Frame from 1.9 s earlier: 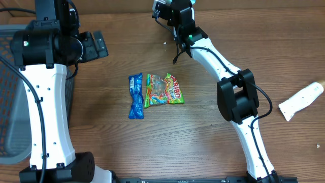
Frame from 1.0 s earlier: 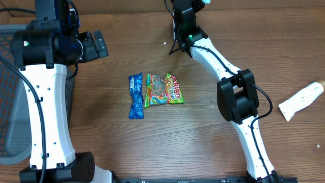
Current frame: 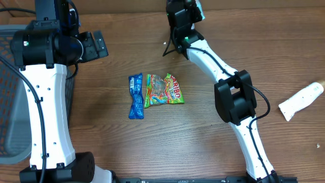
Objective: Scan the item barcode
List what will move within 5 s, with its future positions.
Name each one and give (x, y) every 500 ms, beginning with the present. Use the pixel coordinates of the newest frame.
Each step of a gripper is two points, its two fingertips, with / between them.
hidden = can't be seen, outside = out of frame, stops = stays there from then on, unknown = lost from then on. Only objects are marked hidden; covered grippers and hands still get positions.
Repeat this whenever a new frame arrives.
teal packet: (196, 9) (191, 10) (168, 26) (176, 56) (252, 50) (268, 64) (284, 78) (287, 80) stops
robot's right gripper: (193, 3)/(193, 3) (189, 3)/(189, 3) (168, 27)/(168, 27) (180, 48)/(180, 48) (264, 45)/(264, 45) (291, 67)/(291, 68) (283, 59)/(300, 78) (212, 45)/(232, 56) (147, 66)/(165, 66) (145, 81)/(161, 79) (150, 91)/(165, 87)

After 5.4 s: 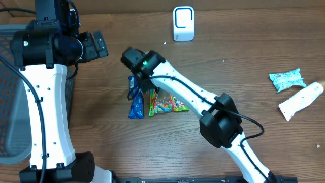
green Haribo candy bag: (167, 100) (167, 100) (168, 97) (167, 95) (156, 88) (154, 79) (168, 83) (174, 85) (174, 85) (174, 88) (174, 89)
robot's right gripper: (148, 84)/(164, 78) (146, 96)/(161, 92) (156, 101)/(164, 100) (164, 100)/(164, 100) (146, 86)/(146, 86) (151, 78)/(151, 78) (168, 79)/(170, 80) (196, 65)/(206, 68) (171, 70)/(173, 70) (169, 80)/(172, 80) (168, 64)/(183, 66)

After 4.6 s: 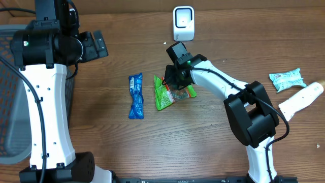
green Haribo candy bag: (174, 89) (174, 89) (174, 89) (173, 86) (172, 83) (171, 83) (167, 83) (166, 82) (167, 83) (165, 83) (171, 84)
robot's right gripper: (169, 79)/(175, 80) (166, 63)/(180, 66) (146, 98)/(157, 98) (171, 105)/(182, 103) (190, 84)/(199, 86) (176, 77)/(192, 84) (171, 82)/(182, 89) (174, 86)/(176, 87) (181, 82)/(188, 86) (170, 82)/(179, 85) (178, 86)/(179, 86)

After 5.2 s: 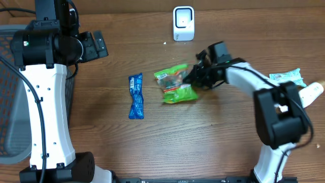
green Haribo candy bag: (176, 84) (182, 61) (185, 53) hidden hidden (201, 4) (204, 6) (202, 7) (202, 10) (198, 16) (198, 18)
robot's right gripper: (184, 81)/(184, 81) (188, 59)/(188, 59) (195, 51)/(195, 51) (209, 30)/(209, 30) outside outside (204, 2)/(204, 2) (200, 4)/(200, 4) (203, 12)/(203, 12) (195, 15)/(195, 15) (199, 16)/(199, 16)

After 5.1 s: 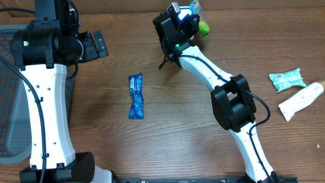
green Haribo candy bag: (199, 18) (198, 21) (195, 20) (192, 20) (182, 27) (183, 41) (218, 54) (256, 66) (276, 78) (272, 79) (271, 79)
robot's right gripper: (199, 19)/(199, 19) (199, 21)/(199, 21) (200, 17)/(200, 17) (190, 20)/(190, 20) (185, 24)/(185, 24) (178, 37)/(178, 37) (225, 46)/(225, 46) (260, 60)/(260, 60) (284, 66)/(291, 75) (278, 58)/(289, 69) (186, 49)/(198, 51)

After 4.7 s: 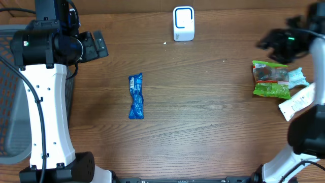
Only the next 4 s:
blue snack bar: (136, 97) (136, 97) (136, 97) (155, 92) (174, 86) (183, 86) (188, 87) stops
robot's right gripper: (251, 46)/(263, 54) (150, 66)/(162, 65) (119, 97)/(130, 93) (128, 98)/(140, 94) (158, 89)/(171, 88) (176, 74)/(191, 75) (198, 62)/(210, 63) (190, 73)/(197, 74) (191, 73)/(196, 74)

